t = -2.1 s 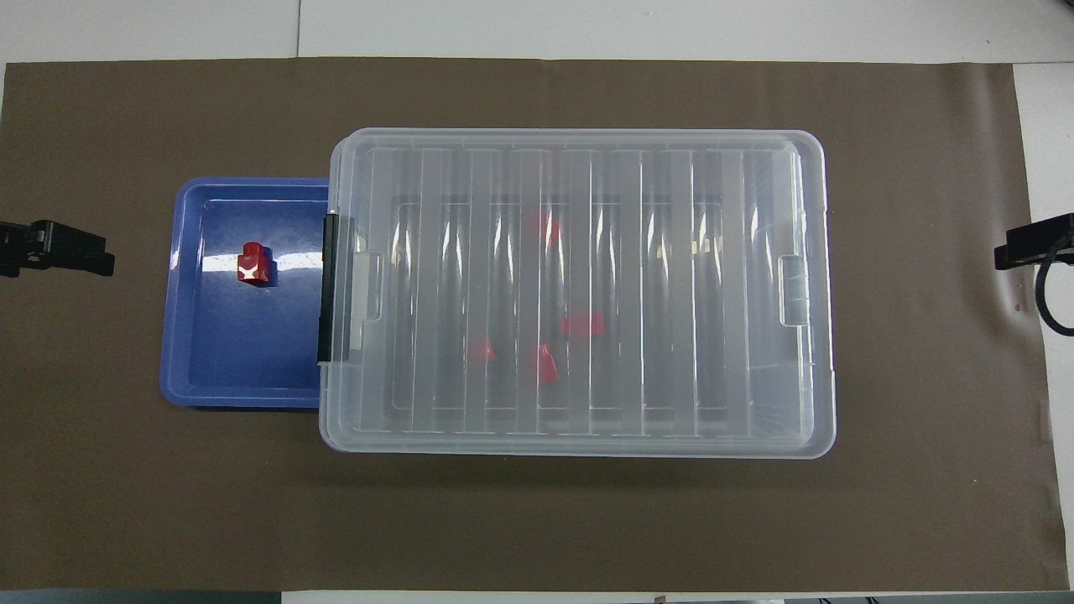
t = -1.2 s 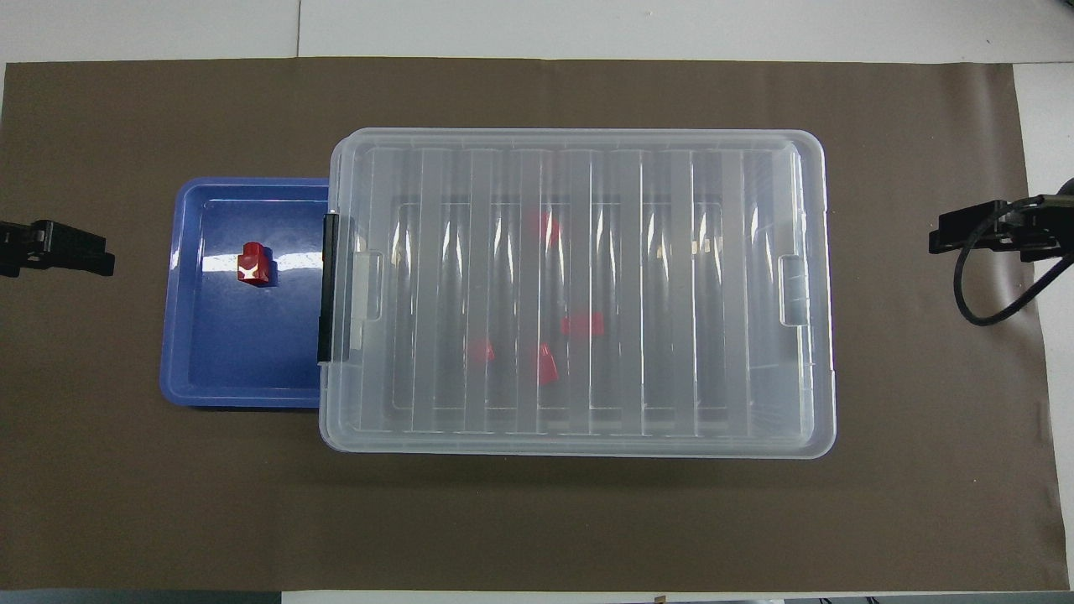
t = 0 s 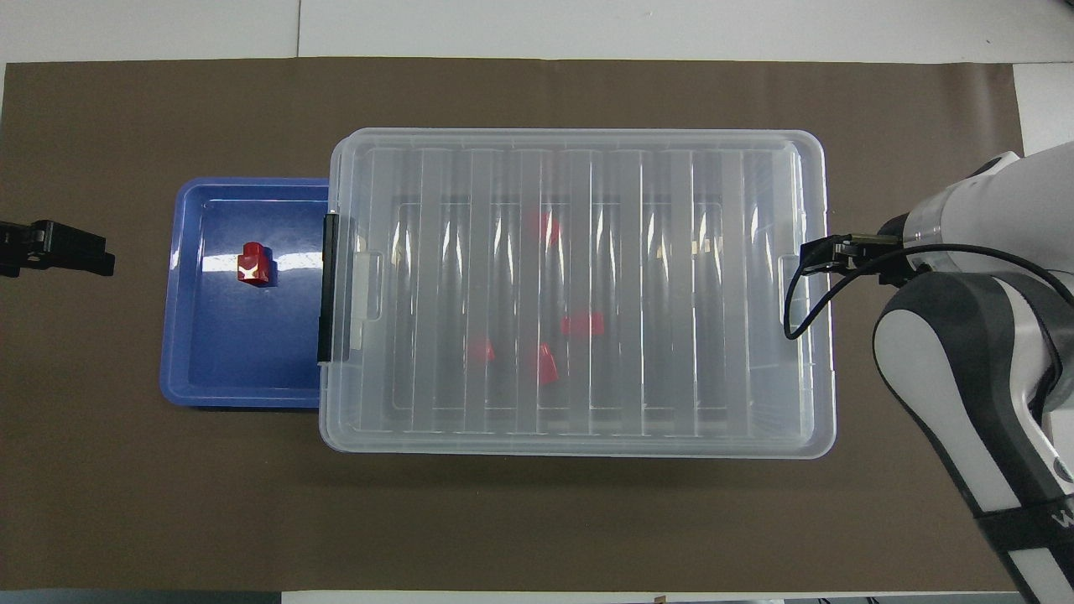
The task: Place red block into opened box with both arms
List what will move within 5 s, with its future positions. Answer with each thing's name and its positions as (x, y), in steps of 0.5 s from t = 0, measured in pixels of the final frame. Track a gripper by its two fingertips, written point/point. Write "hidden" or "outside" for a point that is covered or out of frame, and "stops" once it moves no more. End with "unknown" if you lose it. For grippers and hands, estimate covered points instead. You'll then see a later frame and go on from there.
red block: (253, 263) (253, 263) (253, 263) (253, 263) (253, 263) (253, 263) (256, 264) (244, 256) (236, 238) (312, 238) (446, 265)
clear ribbed plastic lid: (579, 292) (581, 292) (643, 292) (681, 292) (715, 292) (729, 293) (740, 294) stops
robot's left gripper: (97, 262)/(5, 264) (97, 262)/(5, 264) (96, 253)/(5, 255) (168, 245)/(87, 243) (241, 247)/(174, 244) (265, 254)/(205, 256) (268, 262)/(244, 265) (241, 255)/(217, 257) (233, 234)/(205, 236) (371, 252)/(343, 254) (445, 261)/(420, 262)
robot's right gripper: (881, 275)/(812, 267) (881, 280)/(814, 272) (936, 275)/(868, 272) (976, 272)/(908, 274) (1011, 274)/(942, 279) (1029, 277)/(960, 282) (1040, 279)/(971, 285) (1047, 274)/(977, 282) outside/(1041, 265) outside/(1049, 276) outside/(1018, 273)

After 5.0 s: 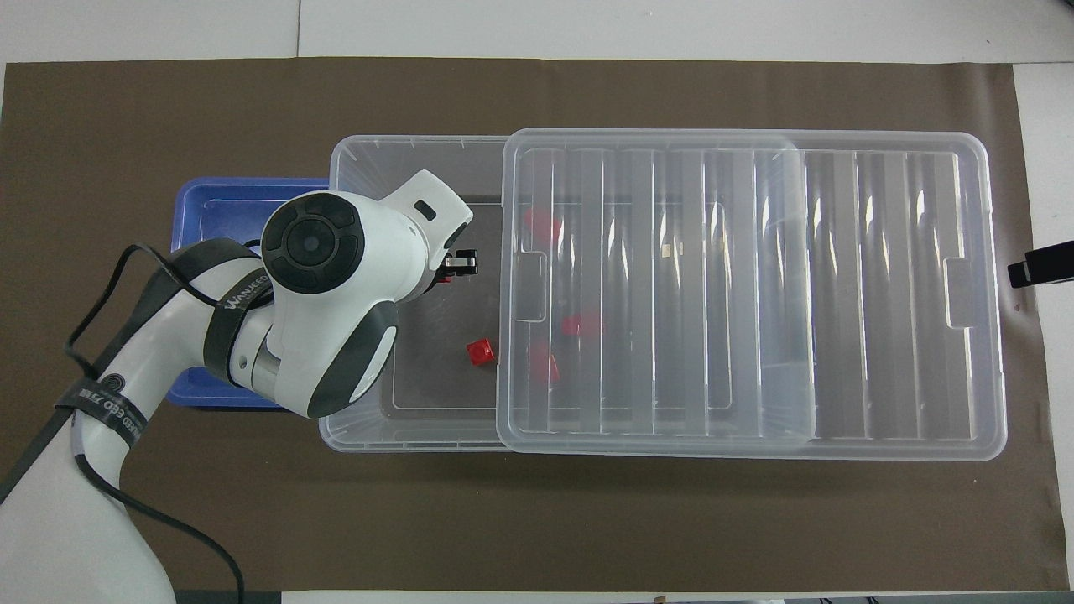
clear ribbed plastic lid: (748, 294) (748, 294) (748, 294) (748, 294) (748, 294) (735, 292) (683, 289) (624, 289) (592, 289) (577, 290) (577, 290)
robot's left gripper: (444, 261)/(420, 262) (451, 272)/(429, 273) (446, 268)/(422, 272) (458, 259)/(396, 269) (424, 268)/(352, 279) (298, 240)/(220, 252) (192, 241)/(108, 245) (131, 251)/(43, 253) (116, 255)/(27, 258) (125, 267)/(36, 268) (110, 271)/(19, 272)
robot's right gripper: outside/(1018, 273) outside/(1014, 272) outside/(1059, 271) outside (1037, 284)/(1036, 284) (999, 277)/(999, 277) (937, 268)/(937, 269) (872, 267)/(871, 267) (841, 269)/(840, 269) (833, 271)/(832, 271) (933, 275)/(925, 274)

